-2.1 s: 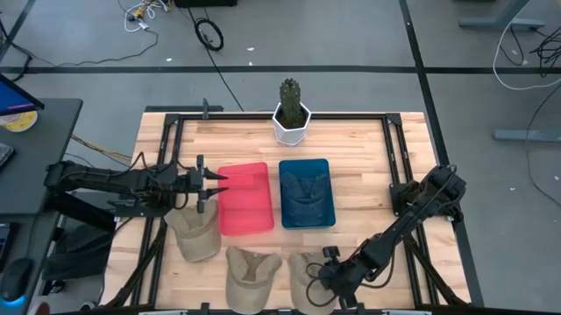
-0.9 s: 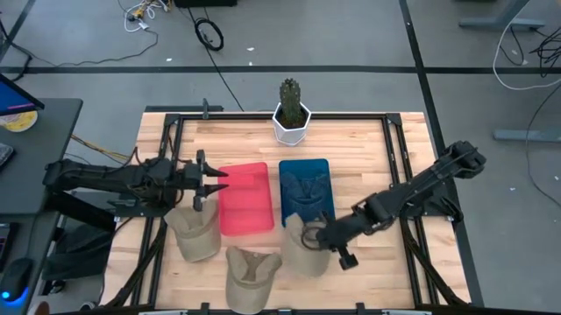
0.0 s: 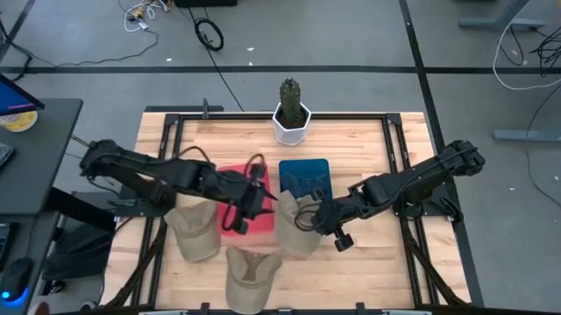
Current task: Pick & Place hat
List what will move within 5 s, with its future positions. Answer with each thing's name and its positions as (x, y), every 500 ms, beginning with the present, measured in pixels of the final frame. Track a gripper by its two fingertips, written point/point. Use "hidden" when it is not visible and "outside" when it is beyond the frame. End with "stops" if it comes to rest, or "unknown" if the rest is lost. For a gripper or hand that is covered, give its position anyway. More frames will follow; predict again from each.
beige cap: (298, 224) (297, 224) (297, 224) (296, 223) (294, 220) (291, 218) (287, 212) (273, 198) (251, 186) (248, 197) (247, 204)
robot's left gripper: (278, 199)/(274, 210) (296, 209)/(291, 219) (299, 215)/(295, 225) (298, 222)/(293, 231) (297, 223)/(296, 225) (293, 224)/(292, 224) (289, 215)/(289, 215) (273, 200)/(273, 200) (251, 189)/(251, 189) (247, 200)/(247, 200) (249, 209)/(249, 209)
robot's right gripper: (314, 226)/(314, 226) (313, 226)/(313, 226) (312, 226)/(312, 226) (310, 222)/(310, 222) (308, 221)/(308, 221) (312, 230)/(307, 220) (312, 231)/(307, 214) (319, 222)/(314, 205) (332, 211)/(328, 193) (340, 207)/(335, 190) (342, 207)/(336, 190)

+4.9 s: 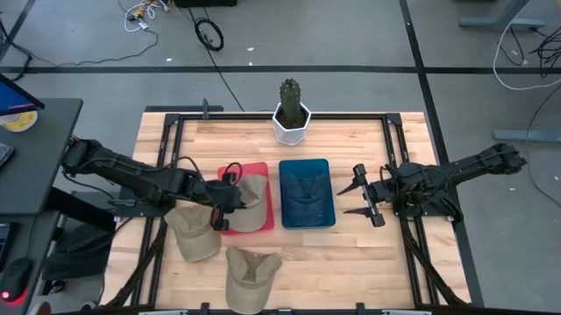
robot's left gripper: (247, 207)/(247, 207) (249, 210)/(249, 210) (247, 211)/(247, 212) (246, 206)/(245, 208) (246, 201)/(245, 213) (245, 197)/(243, 210) (245, 211)/(241, 225) (245, 231)/(239, 245) (253, 260)/(247, 275) (252, 276)/(246, 290) (253, 278)/(248, 291)
robot's right gripper: (343, 212)/(337, 195) (343, 199)/(340, 182) (351, 196)/(349, 180) stops

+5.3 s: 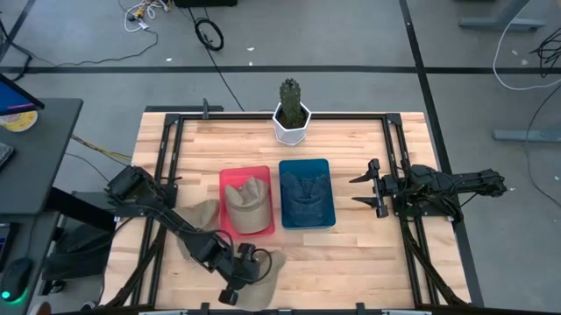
beige cap: (256, 278) (252, 263) (248, 246) (248, 221) (248, 202) stops
robot's left gripper: (252, 283)/(252, 284) (250, 282)/(250, 282) (245, 244)/(245, 244) (243, 212)/(243, 212) (251, 212)/(251, 212) (252, 213)/(252, 213) (250, 209)/(250, 214) (245, 209)/(245, 219) (223, 217)/(223, 227) (202, 222)/(203, 233) (193, 214)/(195, 224)

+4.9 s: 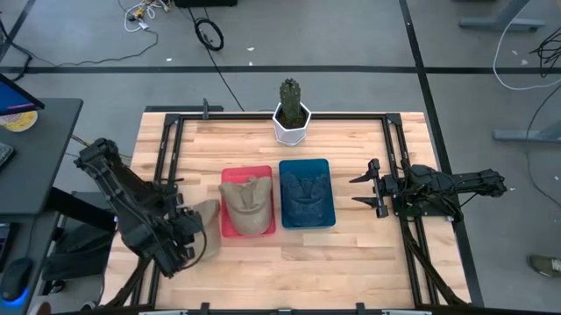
beige cap: (195, 230) (195, 231) (196, 232) (196, 233) (196, 238) (193, 238) (210, 223) (232, 204) (244, 199) (248, 204) (250, 206)
robot's left gripper: (195, 217)/(197, 227) (193, 217)/(194, 227) (194, 223)/(196, 232) (196, 229)/(197, 238) (198, 241)/(198, 242) (194, 242)/(194, 242) (194, 220)/(194, 220) (227, 201)/(227, 201) (246, 192)/(246, 192) (253, 198)/(253, 199) (255, 201)/(255, 201)

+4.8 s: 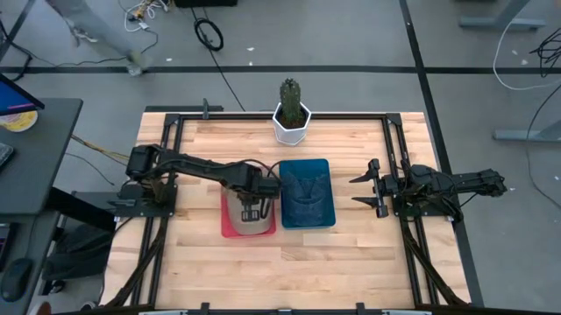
robot's left gripper: (254, 200)/(254, 200) (254, 205)/(254, 205) (252, 205)/(252, 207) (252, 200)/(252, 205) (266, 188)/(266, 191) (266, 181)/(266, 181) (264, 191)/(264, 191) (264, 185)/(264, 185) (229, 188)/(229, 188) (230, 185)/(230, 185) (236, 189)/(236, 189)

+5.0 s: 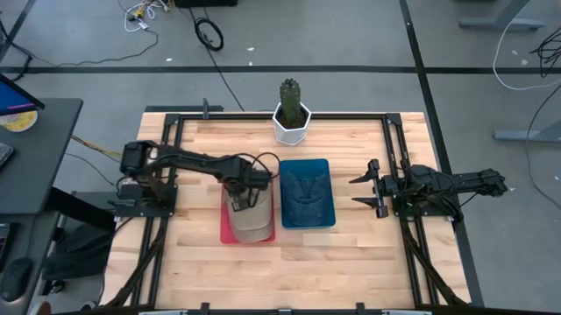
robot's left gripper: (236, 189)/(236, 189) (239, 193)/(239, 193) (250, 186)/(250, 186) (285, 181)/(285, 181) (292, 177)/(292, 177) (288, 181)/(288, 182) (295, 176)/(295, 176) (293, 186)/(293, 186) (291, 200)/(291, 200) (277, 194)/(277, 194) (254, 187)/(254, 187)

